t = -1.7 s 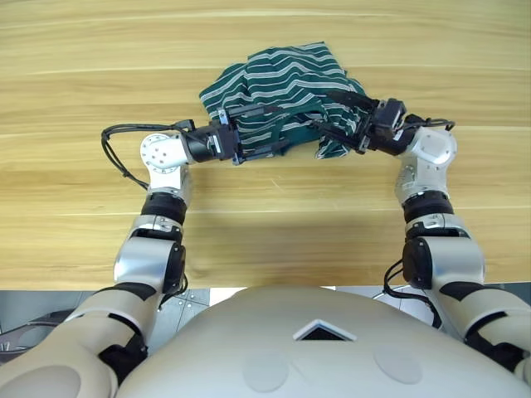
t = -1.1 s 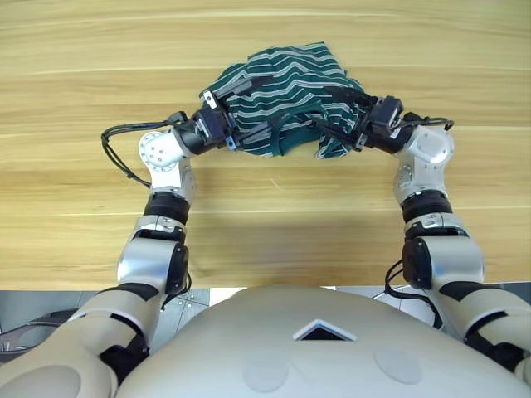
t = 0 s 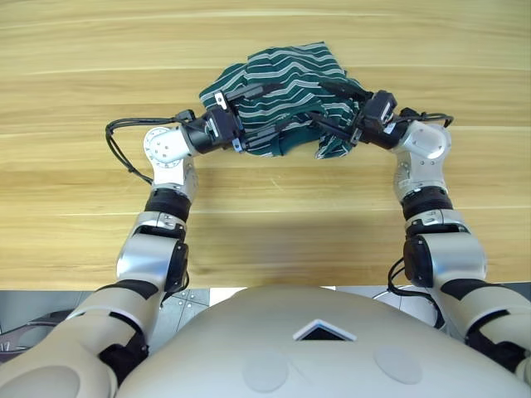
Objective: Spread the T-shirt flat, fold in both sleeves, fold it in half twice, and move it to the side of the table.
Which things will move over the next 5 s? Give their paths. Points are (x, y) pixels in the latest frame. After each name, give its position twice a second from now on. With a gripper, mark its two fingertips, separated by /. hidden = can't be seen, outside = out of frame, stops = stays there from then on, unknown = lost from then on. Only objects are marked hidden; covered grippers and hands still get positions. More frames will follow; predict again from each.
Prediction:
green striped T-shirt: (290, 100) (290, 100) (290, 100) (290, 100) (290, 100) (291, 100) (292, 97) (292, 90) (299, 92) (306, 91) (297, 38)
left gripper: (284, 85)/(293, 119) (277, 106)/(282, 136) (270, 126)/(271, 153) (264, 143)/(262, 165) (263, 143)/(260, 155) (260, 138)/(258, 143) (254, 112)/(253, 118) (246, 51)/(246, 58) outside (184, 51)/(183, 61) outside
right gripper: (319, 84)/(305, 114) (327, 104)/(313, 133) (335, 125)/(321, 152) (342, 140)/(328, 164) (343, 135)/(332, 155) (338, 144)/(336, 148) (355, 121)/(353, 126) (402, 77)/(400, 82) (479, 12)/(476, 19) outside outside

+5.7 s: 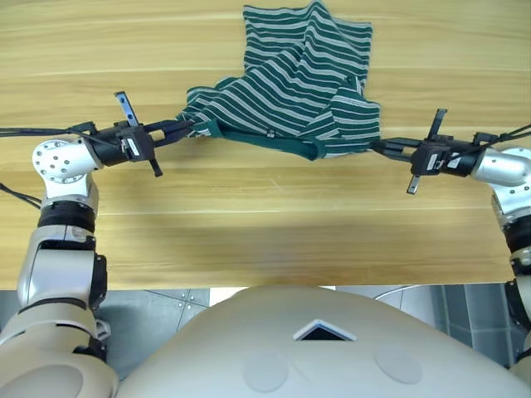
green striped T-shirt: (297, 88) (291, 127) (292, 132) (292, 132) (293, 131) (294, 133) (296, 136) (297, 138) (297, 137) (300, 139) (304, 142)
left gripper: (193, 122)/(192, 128) (234, 200)/(231, 206) (231, 200)/(224, 225) (222, 182)/(218, 199) (213, 164)/(211, 174) (205, 151)/(204, 155) (200, 158)/(199, 161) (202, 162)/(201, 166) (203, 162)/(202, 165) (205, 161)/(204, 165) (200, 151)/(199, 155)
right gripper: (371, 143)/(370, 147) (363, 205)/(363, 208) (367, 210)/(361, 224) (373, 192)/(369, 203) (380, 175)/(377, 181) (388, 163)/(387, 167) (399, 170)/(398, 174) (409, 176)/(408, 179) (395, 165)/(395, 169) (395, 167)/(394, 170) (399, 171)/(398, 174)

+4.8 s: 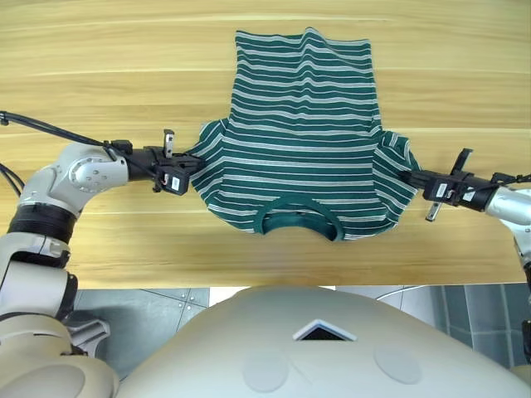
left gripper: (207, 161)/(206, 165) (189, 137)/(188, 140) (184, 144)/(183, 156) (185, 148)/(183, 162) (192, 150)/(189, 155) (199, 146)/(197, 149) (215, 139)/(213, 144) (236, 140)/(235, 145) (256, 141)/(254, 146) (264, 145)/(263, 150) (271, 150)/(268, 157)
right gripper: (399, 172)/(398, 176) (398, 169)/(397, 172) (396, 168)/(395, 171) (394, 168)/(393, 171) (392, 169)/(391, 172) (389, 169)/(388, 172) (385, 169)/(384, 172) (381, 167)/(380, 170) (376, 166)/(375, 169) (371, 164)/(370, 167) (369, 163)/(368, 166)

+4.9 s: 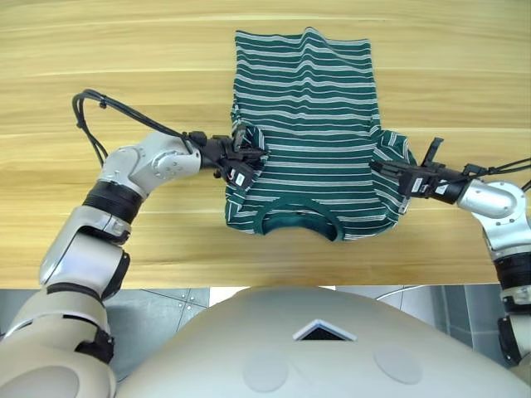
green striped T-shirt: (313, 140) (313, 141) (314, 141) (311, 139) (311, 139) (311, 139) (309, 138) (303, 136) stops
left gripper: (270, 152)/(268, 156) (278, 144)/(270, 161) (281, 127)/(270, 162) (273, 110)/(261, 155) (276, 109)/(262, 154) (277, 109)/(263, 154) (278, 109)/(265, 155) (280, 109)/(268, 156) (283, 109)/(271, 156) (288, 104)/(277, 153) (263, 114)/(254, 167)
right gripper: (369, 163)/(368, 166) (368, 163)/(368, 166) (410, 129)/(401, 143) (442, 156)/(428, 177) (428, 158)/(420, 176) (419, 167)/(418, 172) (404, 153)/(403, 158) (361, 150)/(361, 155) (337, 150)/(338, 156) (336, 134)/(331, 157) (363, 128)/(349, 169)

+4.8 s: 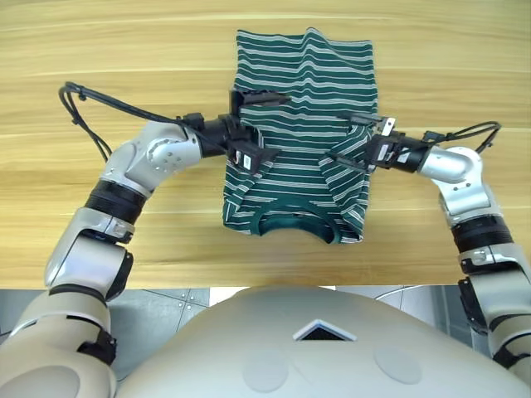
green striped T-shirt: (300, 137) (300, 137) (300, 137) (300, 137) (300, 137) (301, 137) (301, 137) (302, 141) (307, 168) (307, 168) (306, 152)
left gripper: (292, 99)/(281, 151) (218, 138)/(212, 191) (222, 176)/(215, 221) (231, 186)/(222, 222) (235, 197)/(228, 219) (235, 205)/(231, 212) (237, 206)/(234, 211) (235, 208)/(233, 213) (229, 225)/(227, 231) (232, 212)/(230, 219) (237, 166)/(236, 172)
right gripper: (336, 115)/(326, 153) (403, 146)/(384, 192) (373, 199)/(368, 241) (362, 201)/(357, 243) (354, 202)/(349, 244) (350, 206)/(346, 241) (348, 217)/(347, 231) (353, 224)/(352, 230) (371, 244)/(371, 249) (382, 224)/(382, 229) (378, 177)/(378, 183)

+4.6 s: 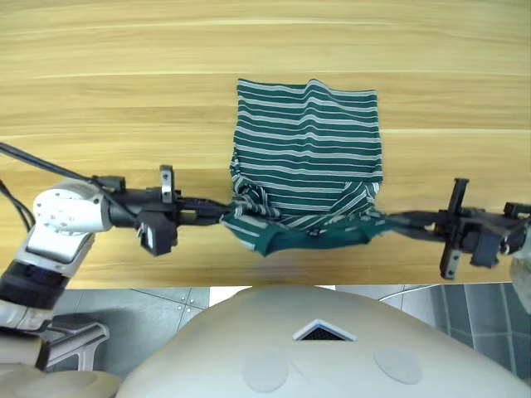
green striped T-shirt: (306, 167) (306, 148) (307, 130) (306, 114) (304, 110) (304, 109) (297, 110) (291, 133) (297, 133) (317, 133) (331, 150)
left gripper: (233, 208)/(231, 215) (238, 155)/(237, 161) (242, 102)/(243, 107) (241, 56)/(247, 61) (216, 37)/(241, 47) (197, 7)/(232, 9) (182, 0)/(226, 2) (188, 1)/(229, 6) (197, 5)/(234, 12) (202, 6)/(239, 16) (203, 9)/(240, 22)
right gripper: (383, 217)/(383, 223) (377, 167)/(376, 173) (371, 118)/(369, 122) (369, 74)/(363, 79) (382, 52)/(363, 64) (405, 41)/(369, 74) (383, 76)/(353, 124) (343, 129)/(331, 200) (336, 65)/(314, 133) (353, 69)/(330, 129) (363, 93)/(338, 160)

